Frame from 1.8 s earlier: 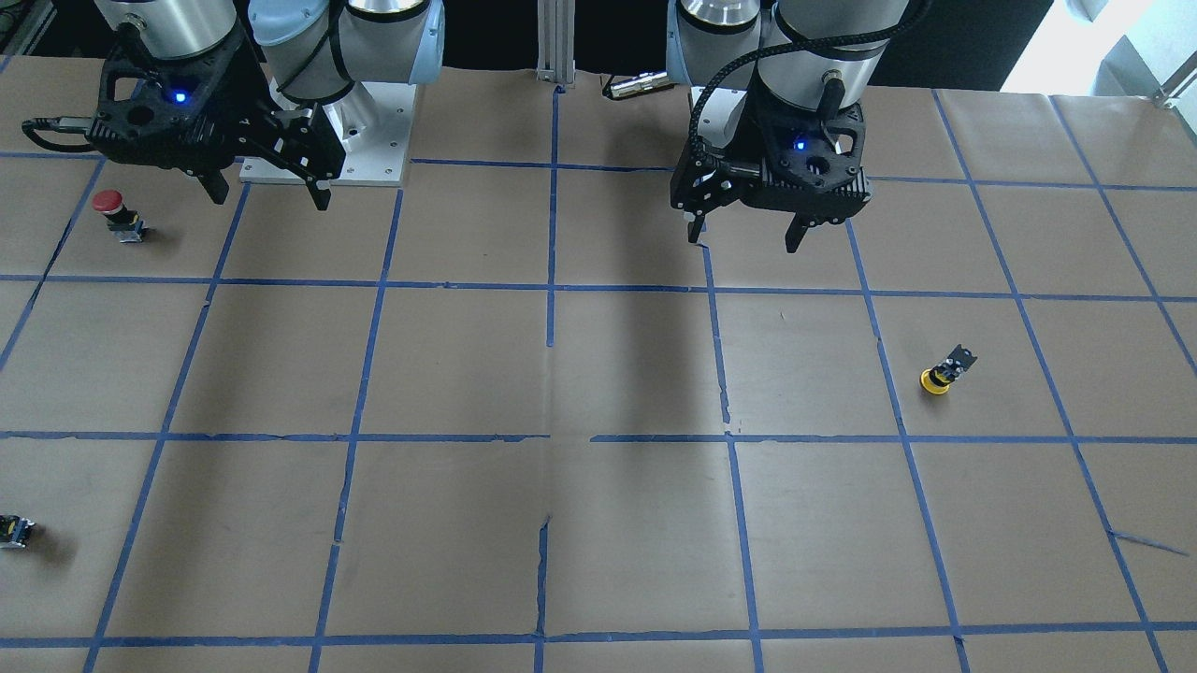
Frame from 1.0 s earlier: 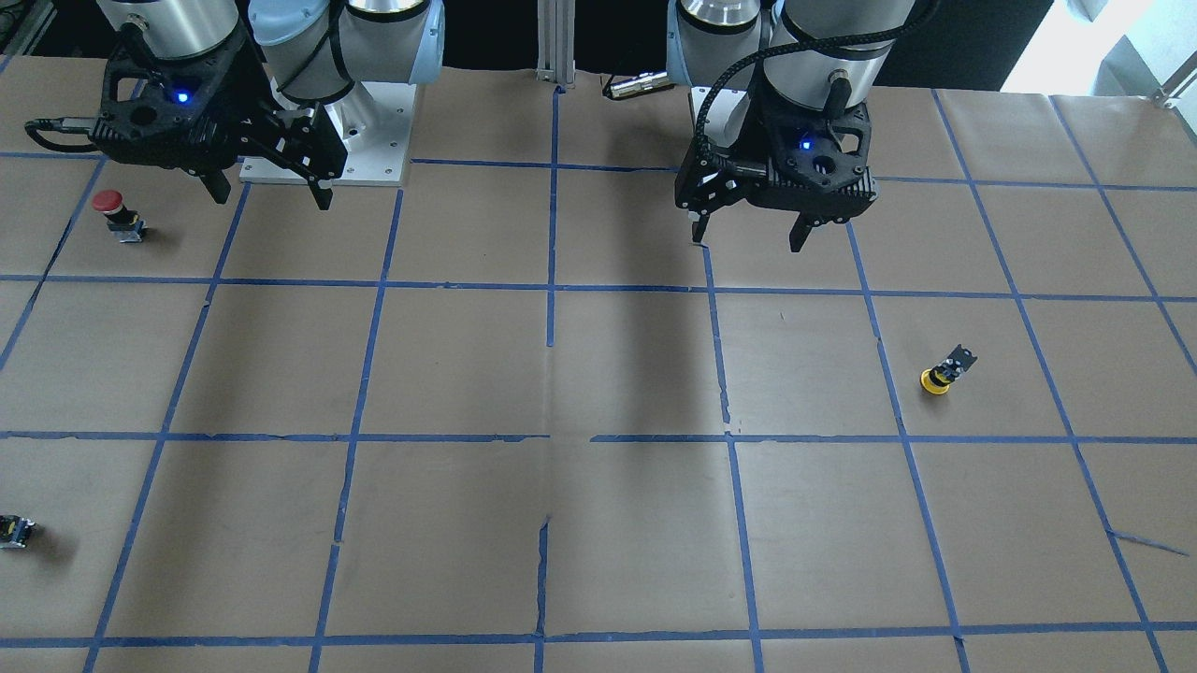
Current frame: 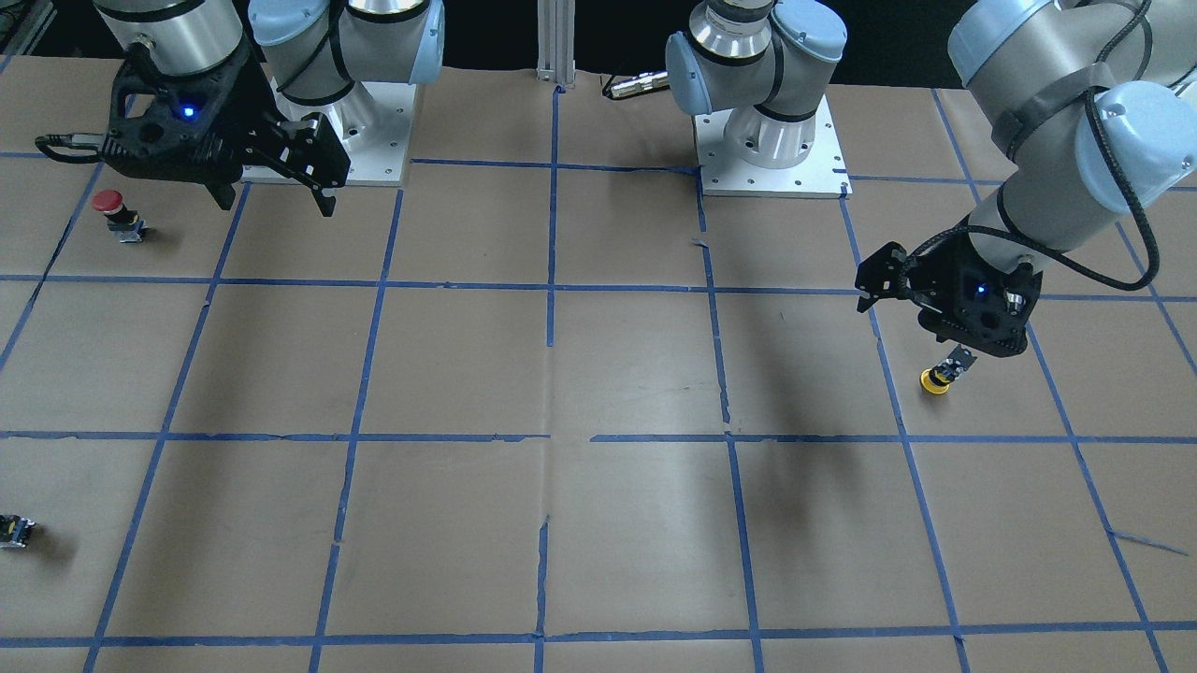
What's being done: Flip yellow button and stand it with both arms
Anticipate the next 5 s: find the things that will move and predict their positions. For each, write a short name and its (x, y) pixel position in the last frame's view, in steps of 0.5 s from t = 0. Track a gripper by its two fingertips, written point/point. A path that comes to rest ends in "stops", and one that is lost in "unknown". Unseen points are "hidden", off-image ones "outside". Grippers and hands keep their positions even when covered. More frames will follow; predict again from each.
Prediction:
yellow push button: (948, 370) (948, 370) (948, 370) (948, 370) (949, 370) (950, 370) (918, 377) (809, 372) (701, 365) (645, 339) (549, 266)
robot's left gripper: (930, 334)/(858, 308) (983, 391)/(924, 344) (972, 399)/(933, 347) (955, 390)/(931, 352) (958, 384)/(936, 351) (954, 377)/(942, 359) (932, 381)/(917, 363) (832, 387)/(817, 367) (726, 370)/(713, 351) (645, 335)/(638, 317) (557, 270)/(558, 246)
robot's right gripper: (326, 208)/(234, 202) (329, 205)/(238, 198) (333, 204)/(243, 198) (328, 205)/(238, 198) (328, 205)/(239, 198) (327, 206)/(237, 201) (327, 206)/(236, 201) (323, 207)/(233, 201) (318, 196)/(238, 191) (339, 191)/(273, 192) (372, 199)/(319, 205)

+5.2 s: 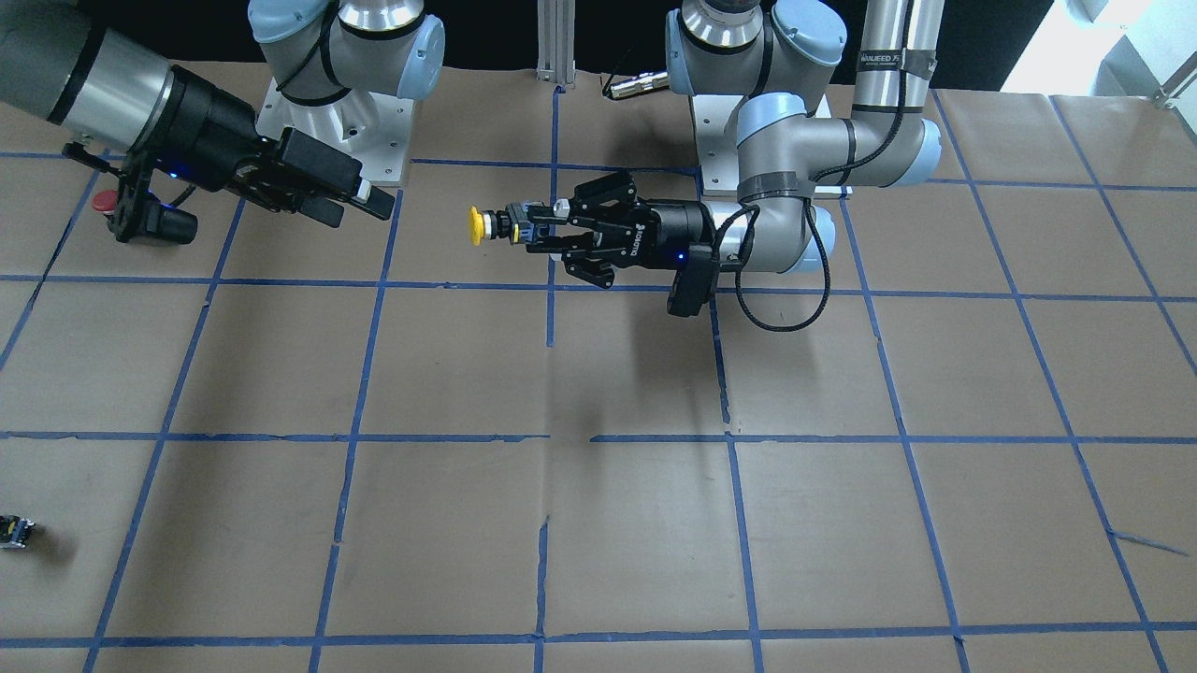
yellow push button: (501, 226) (481, 206) (462, 187) (447, 172) (447, 170) (447, 169) (440, 169) (431, 171) (388, 190) (275, 246) (161, 302)
robot's left gripper: (527, 243)/(530, 219) (497, 221)/(501, 195) (472, 195)/(479, 168) (469, 191)/(475, 164) (468, 189)/(475, 161) (468, 185)/(475, 157) (469, 184)/(476, 156) (475, 210)/(493, 136) (492, 250)/(479, 173) (532, 318)/(480, 252) (621, 314)/(548, 279)
robot's right gripper: (388, 207)/(342, 215) (409, 203)/(370, 208) (430, 203)/(392, 202) (433, 185)/(395, 184) (437, 166)/(403, 166) (440, 168)/(419, 167) (439, 167)/(423, 166) (434, 169)/(418, 168) (352, 194)/(336, 191) (224, 255)/(201, 251) (114, 311)/(79, 313)

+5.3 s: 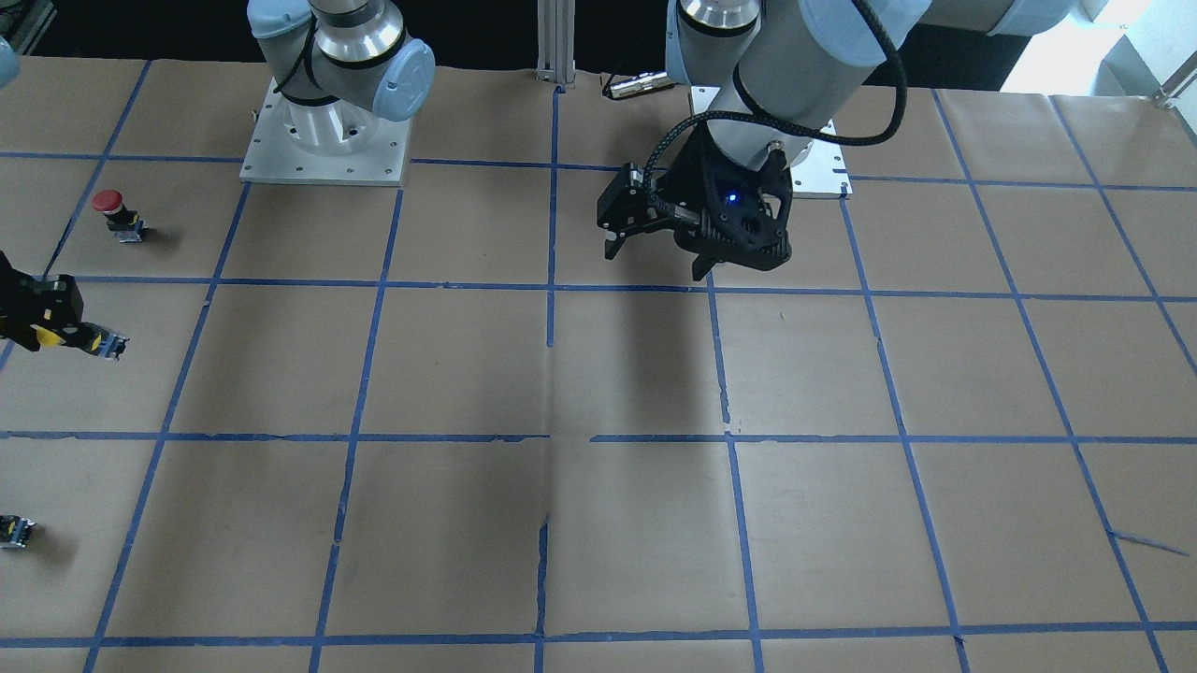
robot's left gripper: (699, 268)/(619, 249) (777, 237)/(687, 228) (787, 233)/(696, 224) stops
robot's right gripper: (74, 344)/(36, 349) (68, 361)/(29, 368) (73, 353)/(36, 360) (79, 348)/(42, 355) (77, 347)/(41, 354) (74, 346)/(38, 353) (69, 350)/(33, 357) (84, 335)/(0, 348) (121, 301)/(40, 307) (238, 289)/(163, 294) (347, 280)/(273, 279)

